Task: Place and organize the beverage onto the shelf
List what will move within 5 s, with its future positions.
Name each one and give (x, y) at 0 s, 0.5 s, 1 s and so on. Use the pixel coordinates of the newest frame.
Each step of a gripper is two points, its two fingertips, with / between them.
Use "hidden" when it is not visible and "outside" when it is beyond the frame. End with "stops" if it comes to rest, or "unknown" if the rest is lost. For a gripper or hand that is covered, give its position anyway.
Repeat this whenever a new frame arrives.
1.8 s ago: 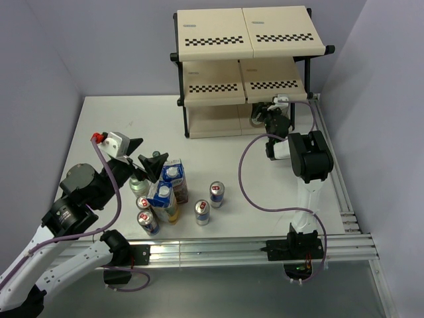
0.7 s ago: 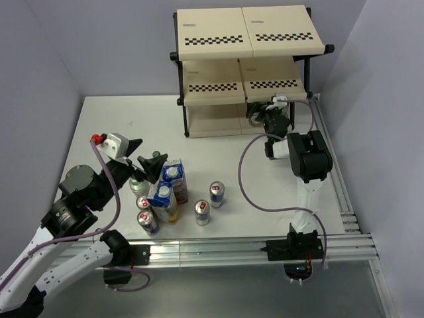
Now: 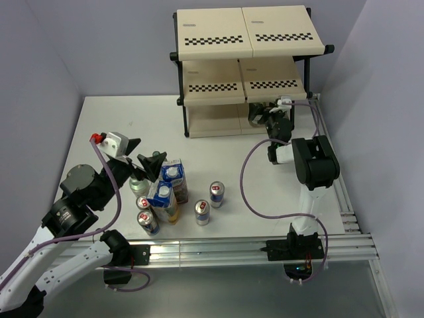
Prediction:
clear glass bottle with green cap: (140, 185) (140, 185) (140, 185) (140, 185) (140, 185) (140, 184) (136, 182) (125, 162) (131, 151) (151, 152) (162, 155)
robot's left gripper: (141, 139)/(166, 151) (134, 136)/(161, 141) (120, 138)/(147, 132) (113, 164)/(137, 151) (123, 175)/(141, 164) (130, 172)/(139, 167) (130, 174)/(136, 170) (111, 145)/(118, 143) (113, 123)/(121, 123) (155, 124)/(160, 129) (166, 129)/(170, 134)
robot's right gripper: (251, 103)/(270, 102) (257, 106)/(277, 108) (255, 106)/(274, 109) (255, 115)/(277, 121) (244, 125)/(265, 126) (242, 128)/(263, 128) (241, 130)/(261, 129) (212, 130)/(227, 121) (159, 150)/(164, 128) (152, 171)/(158, 148) (153, 171)/(159, 148)

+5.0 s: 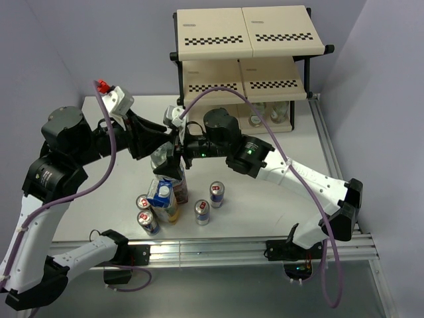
clear glass bottle with green cap: (163, 155) (168, 158) (174, 161) (182, 156) (239, 125) (234, 126) (232, 122) (232, 118) (230, 116) (228, 115) (227, 114)
robot's left gripper: (167, 129)/(171, 134) (177, 135)/(181, 141) (181, 135)/(186, 144) (158, 105)/(179, 126) (105, 112)/(135, 108) (104, 126)/(134, 121) (101, 127)/(131, 121) (99, 128)/(129, 122) (101, 127)/(131, 122) (104, 127)/(134, 122) (106, 127)/(135, 123)
robot's right gripper: (153, 170)/(159, 147) (159, 167)/(164, 146) (162, 170)/(167, 149) (168, 164)/(175, 144) (227, 119)/(245, 113) (225, 121)/(240, 117) (223, 115)/(239, 111) (223, 113)/(238, 110) (223, 109)/(238, 107) (223, 105)/(238, 104) (222, 104)/(237, 103)

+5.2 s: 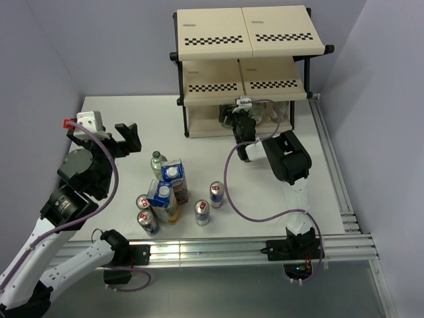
clear glass bottle with green cap: (160, 166) (160, 166) (160, 166) (160, 166) (160, 166) (159, 166) (157, 165) (156, 151) (164, 135) (176, 131) (180, 132)
robot's left gripper: (106, 127)/(135, 123) (106, 127)/(135, 124) (109, 127)/(138, 124) (107, 127)/(135, 119) (132, 144)/(156, 136) (151, 155)/(163, 152) (151, 155)/(158, 154) (145, 140)/(152, 139) (158, 118)/(165, 119) (175, 114)/(181, 117) (181, 116)/(187, 119)
robot's right gripper: (221, 105)/(236, 103) (219, 104)/(235, 102) (216, 106)/(235, 103) (224, 105)/(244, 104) (232, 112)/(253, 113) (240, 127)/(261, 128) (237, 131)/(258, 131) (222, 132)/(241, 127) (182, 139)/(193, 120) (172, 145)/(183, 127) (173, 147)/(183, 129)

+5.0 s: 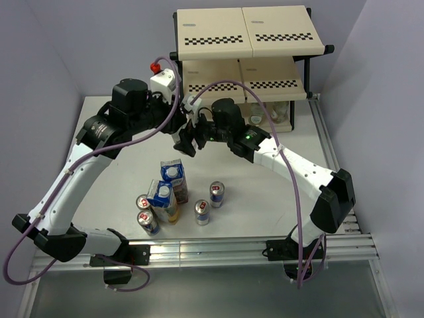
clear glass bottle with green cap: (180, 132) (183, 141) (184, 142) (183, 141) (182, 140) (182, 140) (182, 140) (196, 137) (212, 133) (209, 129) (205, 122)
robot's left gripper: (181, 116)/(187, 119) (182, 120)/(189, 124) (182, 121)/(188, 125) (181, 121)/(188, 125) (181, 120)/(188, 124) (181, 120)/(188, 124) (178, 116)/(190, 122) (145, 90)/(174, 91) (117, 111)/(147, 107) (119, 125)/(148, 122) (119, 125)/(148, 123)
robot's right gripper: (173, 147)/(183, 129) (172, 140)/(180, 123) (172, 141)/(182, 122) (172, 142)/(182, 123) (173, 145)/(183, 127) (172, 144)/(182, 125) (172, 142)/(180, 126) (181, 129)/(193, 117) (201, 131)/(215, 124) (201, 123)/(216, 117) (197, 116)/(212, 112)

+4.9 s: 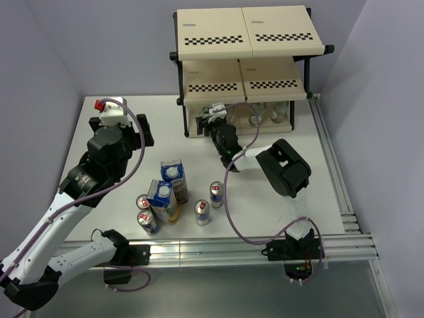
clear glass bottle with green cap: (205, 122) (202, 119) (200, 117) stops
robot's left gripper: (119, 125)/(148, 123) (126, 129)/(154, 128) (130, 130)/(157, 130) (130, 130)/(157, 130) (131, 130)/(158, 130) (133, 131)/(160, 132) (132, 131)/(159, 131) (122, 131)/(150, 127) (104, 163)/(127, 147) (125, 197)/(145, 185) (131, 203)/(149, 194)
robot's right gripper: (197, 116)/(213, 111) (196, 113)/(211, 109) (197, 110)/(212, 107) (194, 110)/(209, 107) (192, 111)/(207, 107) (189, 113)/(206, 108) (189, 113)/(209, 108) (196, 117)/(216, 112) (211, 119)/(235, 121) (232, 141)/(255, 143) (238, 145)/(261, 145)

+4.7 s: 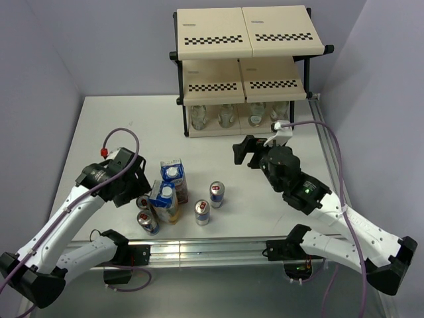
blue and silver can: (146, 207) (147, 206) (147, 206) (147, 207) (146, 207) (143, 207) (140, 206) (139, 206) (133, 209) stops
robot's left gripper: (130, 200)/(147, 190) (133, 200)/(150, 191) (133, 198)/(149, 189) (133, 203)/(150, 193) (136, 201)/(148, 194) (131, 201)/(142, 194) (127, 199)/(137, 191) (133, 190)/(133, 190) (129, 192)/(132, 190) (123, 207)/(136, 189) (125, 217)/(134, 199)
robot's right gripper: (235, 144)/(258, 145) (237, 146)/(259, 146) (231, 148)/(254, 148) (228, 147)/(251, 146) (227, 147)/(249, 146) (224, 148)/(246, 147) (222, 148)/(245, 146) (220, 150)/(242, 148) (220, 150)/(242, 147) (219, 150)/(241, 147) (221, 148)/(243, 144)

